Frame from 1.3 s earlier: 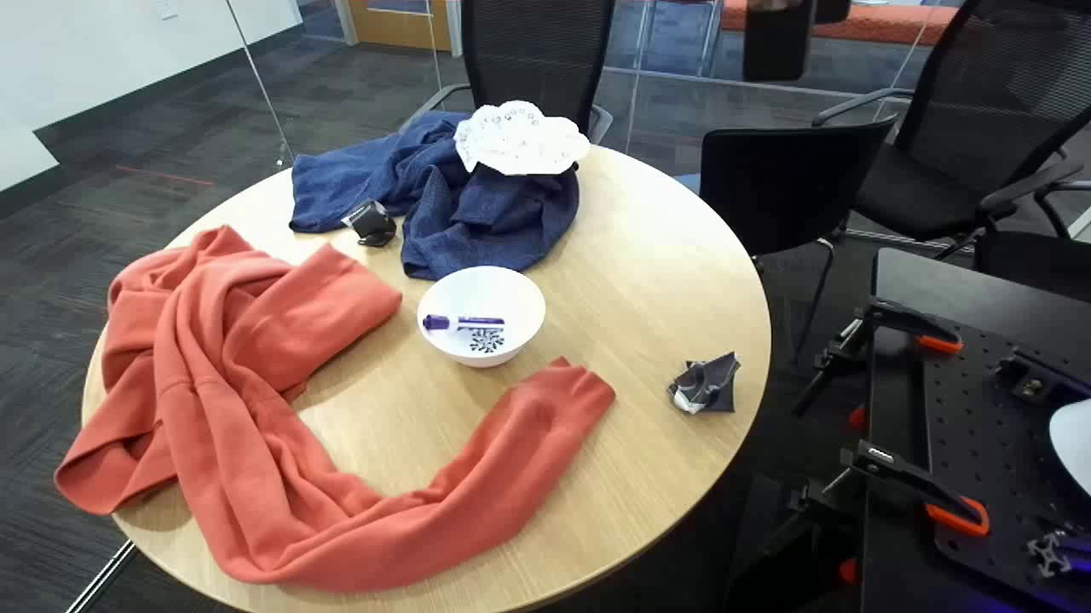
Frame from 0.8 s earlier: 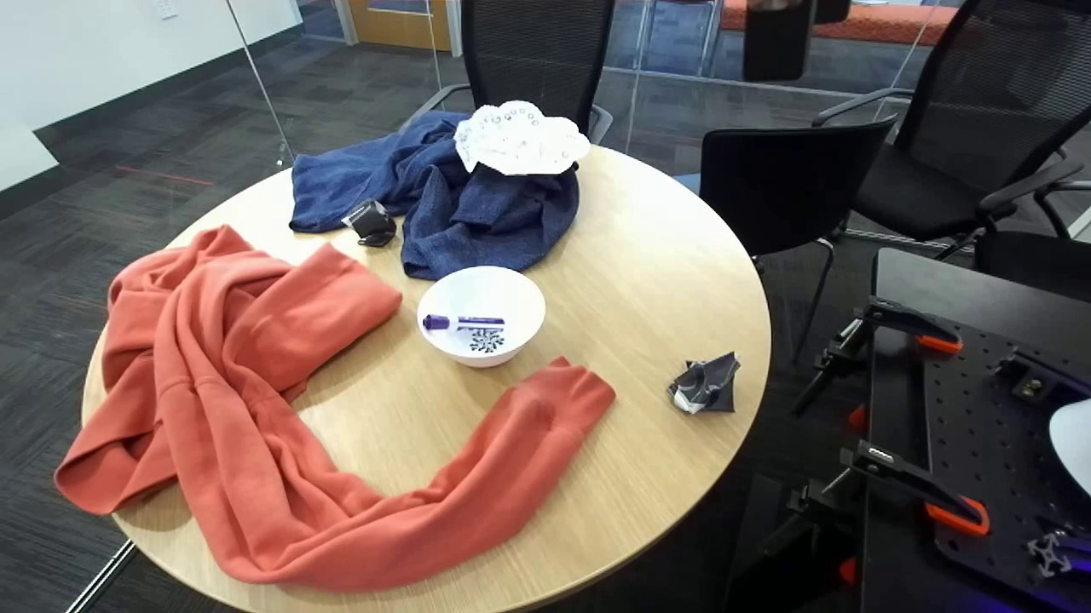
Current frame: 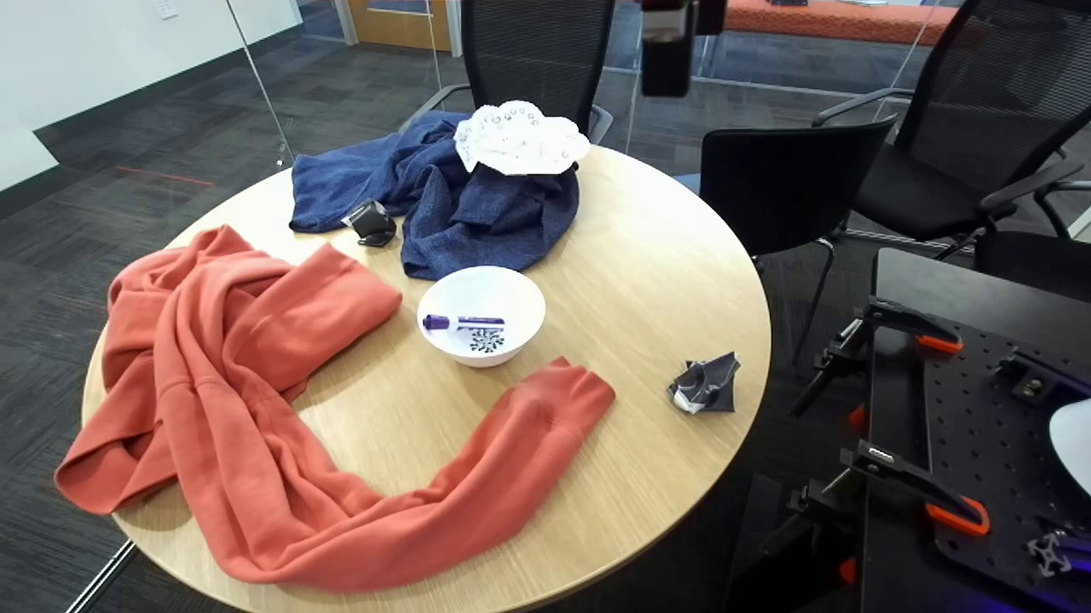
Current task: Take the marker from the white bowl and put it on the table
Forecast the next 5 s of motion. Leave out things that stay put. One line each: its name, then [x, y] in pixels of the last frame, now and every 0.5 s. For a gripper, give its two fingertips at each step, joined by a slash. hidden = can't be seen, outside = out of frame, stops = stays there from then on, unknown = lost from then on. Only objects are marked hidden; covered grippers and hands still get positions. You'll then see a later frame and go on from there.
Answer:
purple and white marker: [462, 322] [462, 322] [462, 322] [462, 322] [462, 322] [462, 322] [462, 322] [462, 322] [462, 322] [463, 307] [465, 275]
gripper: [690, 37]/[656, 92] [554, 94]/[538, 147] [532, 112]/[519, 163] [503, 131]/[487, 183] [496, 191]/[490, 243] [491, 236]/[487, 288] [488, 265]/[485, 315] [485, 286]/[482, 324] [475, 298]/[472, 335] [464, 311]/[461, 337] [455, 311]/[453, 322]

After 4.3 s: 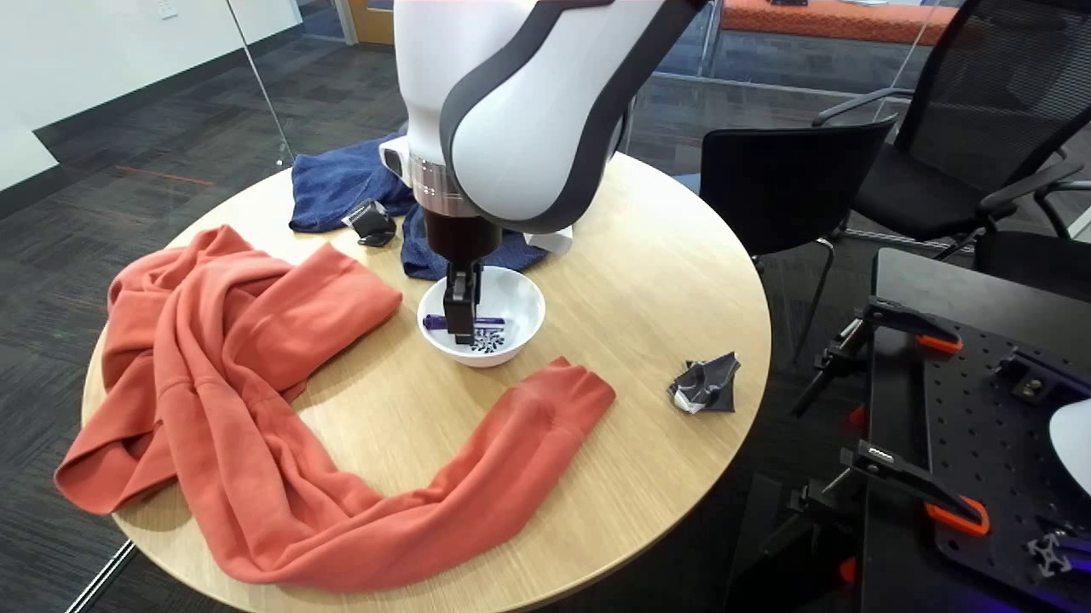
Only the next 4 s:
purple and white marker: [462, 322] [464, 290] [466, 258] [489, 218] [556, 191] [595, 235] [622, 284] [618, 288] [614, 291]
gripper: [470, 303]/[466, 340] [460, 318]/[458, 329] [444, 287]/[440, 298] [467, 194]/[460, 204] [543, 179]/[535, 186] [592, 227]/[584, 233] [616, 271]/[607, 278] [614, 241]/[581, 263] [612, 198]/[567, 224]

